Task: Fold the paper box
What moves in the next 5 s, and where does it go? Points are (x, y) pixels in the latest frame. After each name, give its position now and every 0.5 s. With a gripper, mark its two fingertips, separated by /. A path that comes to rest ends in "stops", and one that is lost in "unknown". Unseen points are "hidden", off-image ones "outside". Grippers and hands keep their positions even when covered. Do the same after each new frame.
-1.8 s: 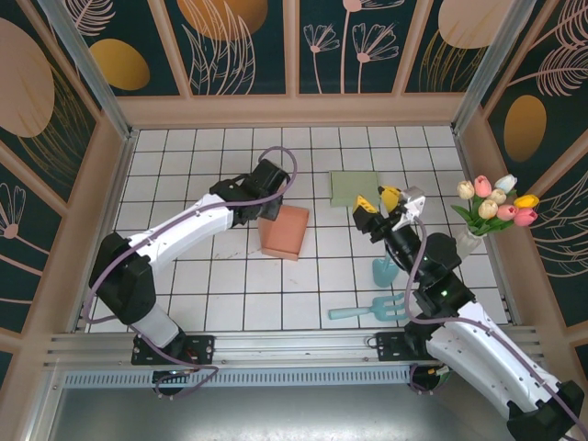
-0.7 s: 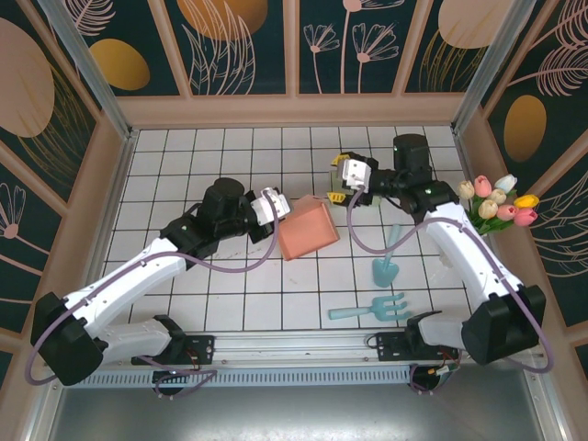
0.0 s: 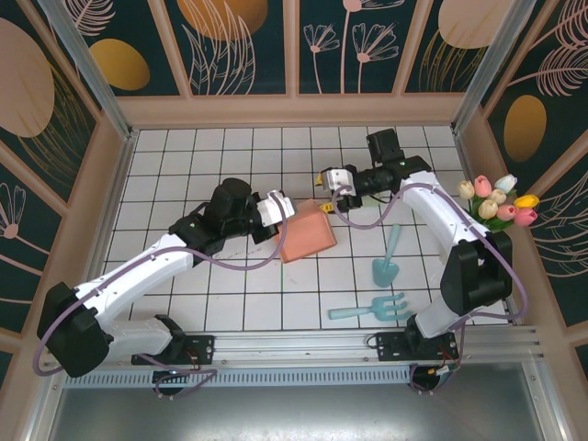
salmon pink paper box: (305, 231) (304, 231) (303, 233) (299, 238) (295, 238) (294, 232) (292, 222) (293, 221) stops
robot's left gripper: (287, 212)/(287, 213) (287, 213)/(288, 215) (287, 216)/(288, 217) (287, 220)/(288, 221) (247, 181)/(266, 196) (236, 189)/(254, 180) (273, 185)/(289, 176) (256, 189)/(276, 178) (268, 193)/(284, 180) (267, 189)/(289, 174) (274, 188)/(290, 177)
robot's right gripper: (320, 206)/(316, 186) (315, 213)/(311, 196) (314, 216)/(311, 207) (311, 217)/(311, 216) (313, 221)/(313, 221) (317, 215)/(317, 215) (316, 205)/(316, 205) (317, 203)/(317, 203) stops

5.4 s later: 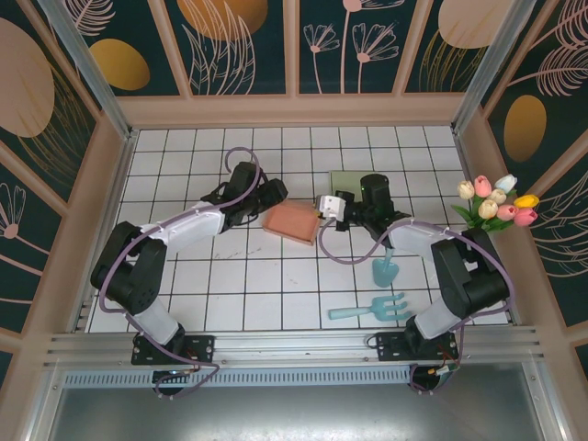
robot's left gripper: (266, 200)/(282, 191) (267, 206)/(280, 199) (260, 221)/(275, 214) (257, 224)/(272, 217) (256, 224)/(271, 217) (244, 221)/(267, 211) (247, 216)/(271, 201) (251, 231)/(276, 218) (257, 231)/(279, 221) (256, 227)/(279, 218) (256, 226)/(279, 218)
robot's right gripper: (315, 208)/(315, 208) (314, 214)/(315, 212) (317, 222)/(319, 212) (316, 222)/(325, 208) (309, 210)/(323, 208) stops

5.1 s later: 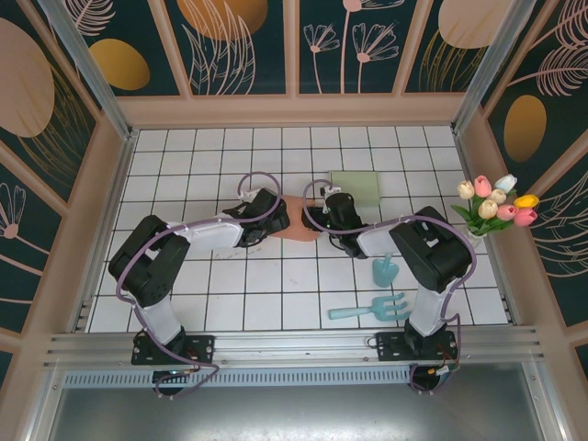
salmon pink paper box: (295, 218) (293, 215) (291, 213) (288, 211) stops
robot's left gripper: (255, 226)/(279, 218) (255, 224)/(280, 216) (252, 220)/(279, 212) (249, 216)/(277, 207) (239, 201)/(267, 192) (249, 206)/(275, 199) stops
robot's right gripper: (306, 211)/(318, 210) (306, 210)/(318, 210) (305, 210)/(318, 209) (304, 210)/(317, 209) (304, 210)/(316, 209) (304, 210)/(316, 209) (303, 209)/(316, 208) (305, 210)/(318, 209) (295, 228)/(308, 226) (286, 234)/(299, 232) (286, 235)/(299, 232)

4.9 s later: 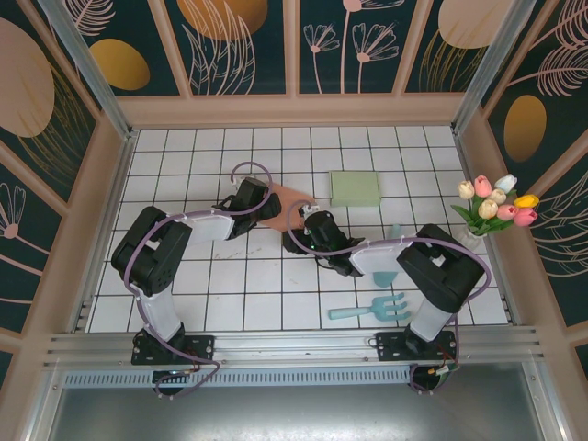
robot's right gripper: (286, 235)/(299, 232) (284, 233)/(297, 231) (285, 232)/(297, 230) (284, 230)/(297, 229) (286, 229)/(299, 228) (286, 231)/(298, 230) (286, 231)/(298, 229) (287, 230)/(299, 227) (290, 226)/(301, 223) (299, 220)/(310, 218) (295, 217)/(308, 215)

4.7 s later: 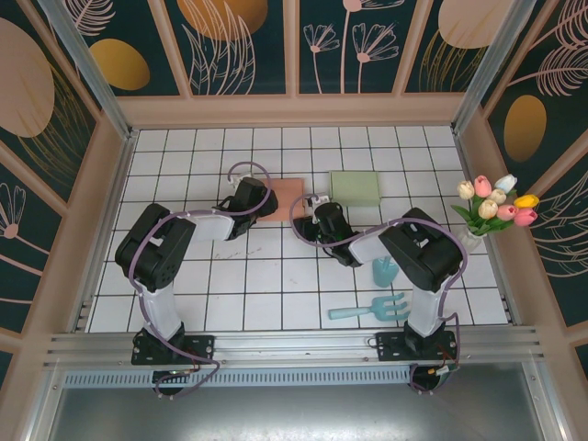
robot's left gripper: (250, 205)/(270, 199) (252, 206)/(271, 199) (251, 206)/(273, 198) (253, 207)/(275, 198) (254, 207)/(277, 192) (253, 215)/(275, 196) stops
robot's right gripper: (297, 220)/(310, 218) (297, 216)/(311, 214) (309, 193)/(323, 194) (303, 195)/(314, 195) (302, 195)/(313, 195) (302, 195)/(313, 195) (302, 195)/(313, 195) (303, 196)/(313, 196) (304, 198)/(315, 198) (299, 203)/(311, 202) (300, 214)/(312, 213)

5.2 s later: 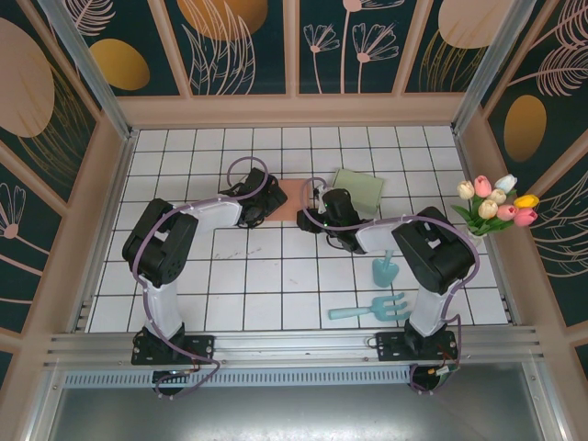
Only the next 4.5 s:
robot's left gripper: (257, 215)/(277, 198) (257, 215)/(277, 198) (257, 215)/(277, 198) (257, 214)/(277, 198) (257, 214)/(277, 198) (257, 213)/(277, 197) (258, 212)/(277, 196) (259, 212)/(278, 196) (259, 210)/(280, 195) (262, 197)/(285, 184)
robot's right gripper: (299, 215)/(311, 214) (300, 216)/(310, 215) (300, 215)/(310, 214) (300, 215)/(310, 213) (301, 215)/(310, 213) (302, 212)/(312, 210) (301, 204)/(314, 201) (295, 195)/(308, 193) (301, 201)/(312, 201) (317, 197)/(317, 197)

